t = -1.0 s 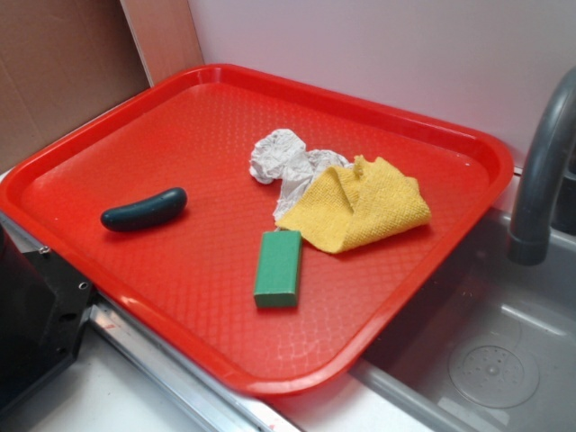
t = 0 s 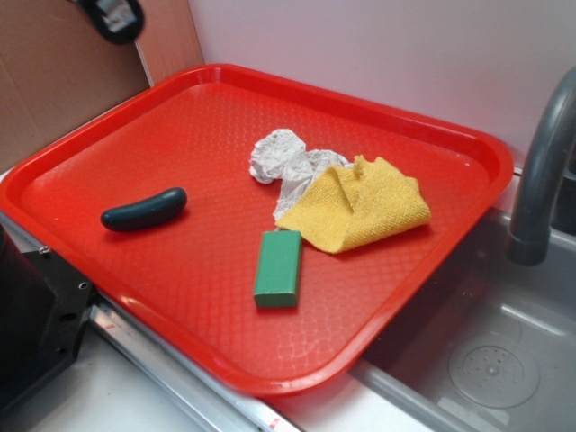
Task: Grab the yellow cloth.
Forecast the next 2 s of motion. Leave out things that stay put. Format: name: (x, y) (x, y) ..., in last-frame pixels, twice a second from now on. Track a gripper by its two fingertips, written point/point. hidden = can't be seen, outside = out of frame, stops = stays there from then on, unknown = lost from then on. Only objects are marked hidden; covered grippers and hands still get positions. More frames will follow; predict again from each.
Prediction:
yellow cloth: (356, 205) (356, 205) (356, 205) (362, 206) (382, 203)
crumpled white paper towel: (295, 171) (295, 171) (295, 171) (298, 171) (310, 176)
robot's right gripper: (103, 1)/(138, 29) (229, 50)/(264, 81) (334, 149)/(369, 188) (379, 199)/(409, 242) (396, 203)/(417, 229)

